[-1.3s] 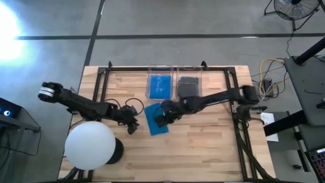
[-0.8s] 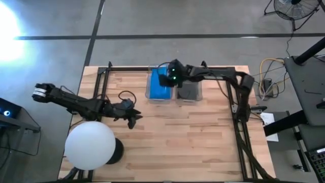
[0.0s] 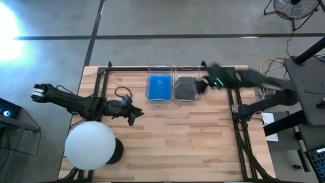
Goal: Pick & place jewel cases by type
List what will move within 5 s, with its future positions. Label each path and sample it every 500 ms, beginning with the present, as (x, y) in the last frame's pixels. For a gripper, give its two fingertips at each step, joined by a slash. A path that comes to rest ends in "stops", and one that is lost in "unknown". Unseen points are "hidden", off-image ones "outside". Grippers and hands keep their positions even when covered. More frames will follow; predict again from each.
robot's left gripper: (142, 110)/(143, 113) (148, 106)/(146, 109) (129, 98)/(128, 101) (130, 119)/(129, 122) (128, 108)/(127, 110) (130, 109)/(129, 111) (130, 106)/(130, 110) stops
robot's right gripper: (193, 82)/(200, 78) (197, 102)/(202, 99) (205, 104)/(205, 99) (205, 111)/(206, 105) (209, 102)/(209, 98) (208, 100)/(208, 96) (207, 103)/(209, 96) (209, 119)/(207, 109) (215, 128)/(210, 120) stops

